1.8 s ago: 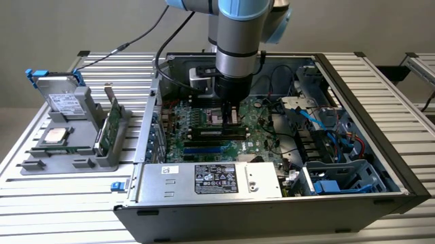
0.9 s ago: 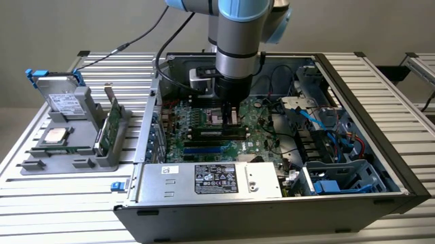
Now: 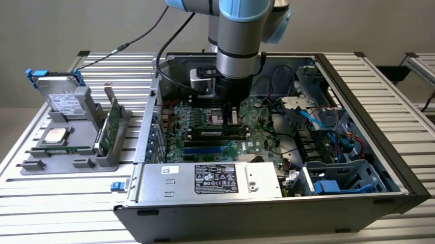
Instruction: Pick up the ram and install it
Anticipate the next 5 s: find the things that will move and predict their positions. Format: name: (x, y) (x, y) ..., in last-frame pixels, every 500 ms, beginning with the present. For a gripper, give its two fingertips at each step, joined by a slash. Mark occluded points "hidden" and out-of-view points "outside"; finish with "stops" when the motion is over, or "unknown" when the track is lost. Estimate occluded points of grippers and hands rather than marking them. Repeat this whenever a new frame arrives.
gripper: (226, 132)/(227, 133) (226, 132)/(227, 133) (226, 132)/(227, 133) (226, 133)/(227, 134) (226, 132)/(227, 134) (226, 128)/(227, 137) (225, 125)/(227, 135) (222, 122)/(224, 132) (220, 121)/(221, 132) (220, 123)/(221, 130) (220, 126)/(220, 127)

